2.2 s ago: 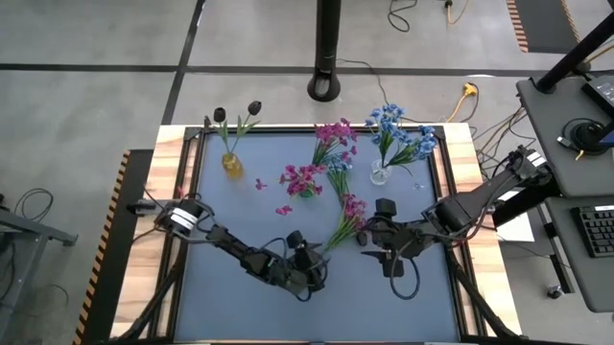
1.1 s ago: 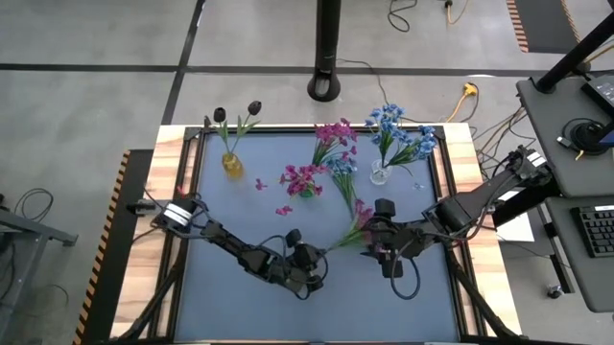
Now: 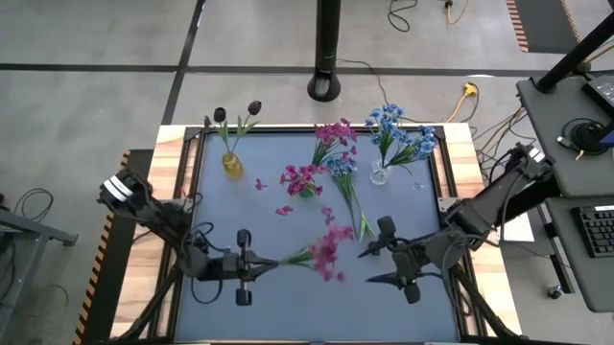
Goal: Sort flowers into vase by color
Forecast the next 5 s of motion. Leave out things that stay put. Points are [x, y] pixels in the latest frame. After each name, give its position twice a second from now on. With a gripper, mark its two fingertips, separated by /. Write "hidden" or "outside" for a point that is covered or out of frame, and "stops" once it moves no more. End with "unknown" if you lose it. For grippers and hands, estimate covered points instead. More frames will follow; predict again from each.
magenta flower bunch: [316, 255] [323, 274] [338, 264] [337, 264] [336, 262] [332, 246] [324, 194] [323, 171] [324, 169] stops
robot's left gripper: [277, 265]/[277, 266] [286, 277]/[286, 277] [299, 271]/[299, 271] [300, 268]/[300, 269] [299, 262]/[300, 265] [270, 235]/[282, 248] [263, 232]/[273, 246] stops
robot's right gripper: [367, 278]/[359, 257] [341, 272]/[336, 250] [318, 284]/[315, 260] [307, 281]/[305, 263] [306, 271]/[306, 269] [310, 246]/[310, 245] [319, 197]/[320, 197] [313, 174]/[314, 174] [314, 170]/[314, 169] stops

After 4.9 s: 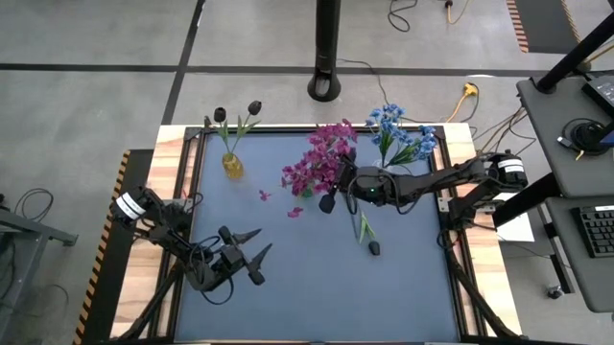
magenta flower bunch: [324, 165] [321, 159] [318, 157] [318, 154] [319, 151] [314, 149] [315, 148] [313, 147] [312, 148] [307, 149] [302, 152]
robot's left gripper: [262, 230]/[271, 243] [262, 230]/[271, 243] [262, 230]/[271, 243] [262, 230]/[271, 243] [262, 230]/[271, 243] [270, 239]/[278, 253] [269, 231]/[277, 246] [267, 220]/[276, 234] [264, 217]/[274, 230] stops
robot's right gripper: [311, 169]/[311, 169] [309, 167]/[309, 166] [305, 167]/[305, 166] [306, 164]/[306, 163] [308, 160]/[309, 160] [306, 163]/[306, 162] [307, 160]/[307, 159] [306, 155]/[306, 154] [304, 159]/[304, 158] stops

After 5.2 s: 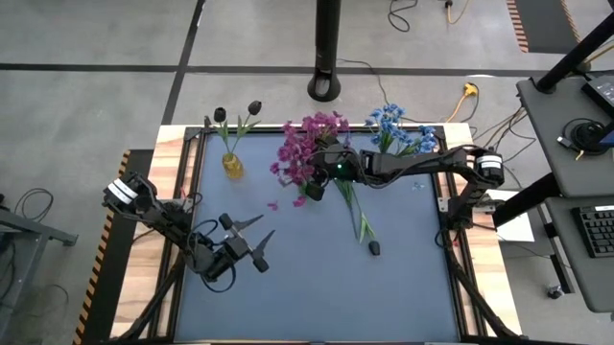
magenta flower bunch: [299, 153] [297, 156] [299, 161] [305, 163] [312, 163] [317, 162] stops
blue flower bunch: [342, 183] [342, 183] [342, 183] [342, 183] [342, 183] [342, 183] [342, 183] [344, 185] [343, 196] [341, 214] [339, 223]
black tulip: [364, 220] [364, 220] [364, 220] [364, 220] [364, 220] [364, 220] [364, 220] [363, 221] [367, 225] [375, 232] [377, 238]
robot's right gripper: [301, 165]/[302, 164] [301, 168]/[301, 167] [301, 170]/[303, 166] [307, 175]/[311, 163] [317, 176]/[322, 164] [349, 197]/[353, 185] [346, 206]/[352, 196] [343, 207]/[351, 199] [345, 209]/[346, 208] [359, 223]/[359, 222] [359, 248]/[362, 243]

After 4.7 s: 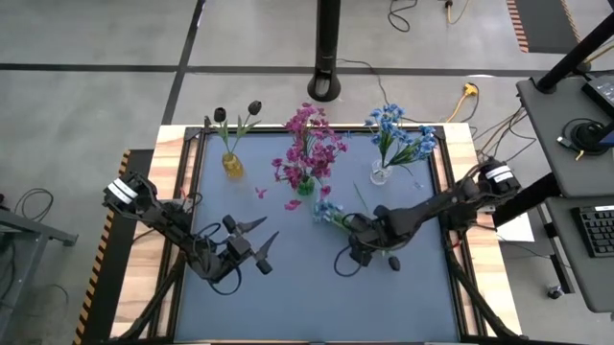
blue flower bunch: [340, 220] [338, 225] [336, 229] [334, 231] [327, 235] [323, 227] [339, 199] [366, 163] [384, 131] [385, 123] [381, 127]
robot's right gripper: [361, 235]/[361, 234] [357, 248]/[362, 239] [345, 241]/[349, 226] [343, 245]/[347, 231] [334, 246]/[335, 243] [328, 240]/[328, 238] [342, 211]/[342, 210] [363, 173]/[364, 172] [380, 138]/[381, 137] [385, 128]/[386, 127] [380, 132]/[381, 131]

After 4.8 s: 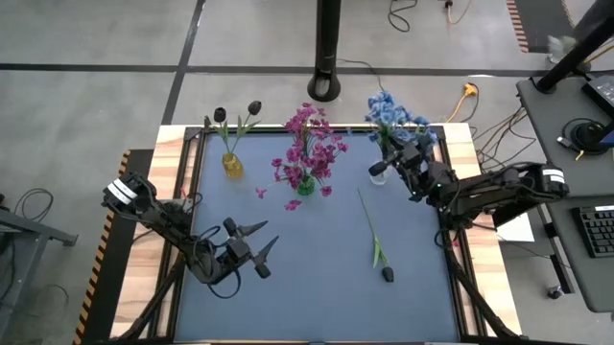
blue flower bunch: [383, 125] [378, 130] [376, 130] [374, 130] [376, 133] [376, 140] [375, 146] stops
robot's left gripper: [268, 222]/[278, 236] [268, 222]/[278, 236] [268, 222]/[278, 236] [268, 223]/[278, 236] [268, 223]/[278, 236] [268, 223]/[278, 236] [268, 223]/[278, 236] [275, 233]/[283, 248] [288, 273]/[291, 292] [281, 276]/[283, 294] [277, 285]/[279, 302]
robot's right gripper: [383, 129]/[384, 129] [377, 134]/[379, 133] [376, 133]/[377, 132] [374, 135]/[375, 134] [374, 136]/[379, 133] [373, 144]/[384, 137] [377, 153]/[391, 146] [379, 187]/[392, 178] [370, 223]/[378, 211] [358, 236]/[364, 225] [373, 234]/[381, 225]

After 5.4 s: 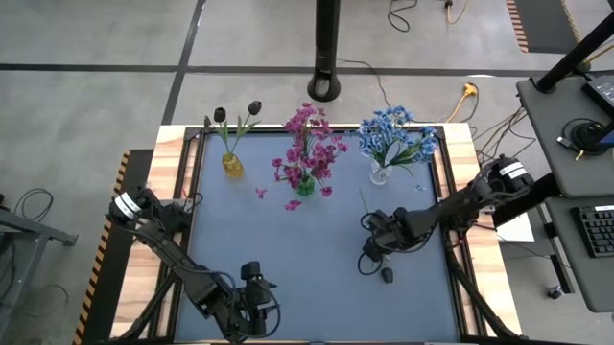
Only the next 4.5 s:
black tulip: [376, 243] [378, 244] [379, 251] [364, 258] [351, 265] [348, 265] [348, 265] [348, 256] [350, 252] [335, 244]
robot's left gripper: [276, 288]/[278, 304] [278, 285]/[280, 302] [286, 275]/[289, 292] [311, 259]/[315, 275] [316, 254]/[318, 268] [315, 251]/[316, 260] [315, 255]/[315, 255] [312, 257]/[312, 257] [311, 260]/[311, 260] [300, 258]/[300, 258]
robot's right gripper: [373, 238]/[381, 229] [376, 239]/[379, 235] [372, 243]/[372, 243] [353, 254]/[353, 254] [341, 259]/[341, 259] [339, 260]/[339, 260] [339, 262]/[339, 262] [338, 259]/[338, 253] [356, 246]/[357, 232] [373, 249]/[374, 235]

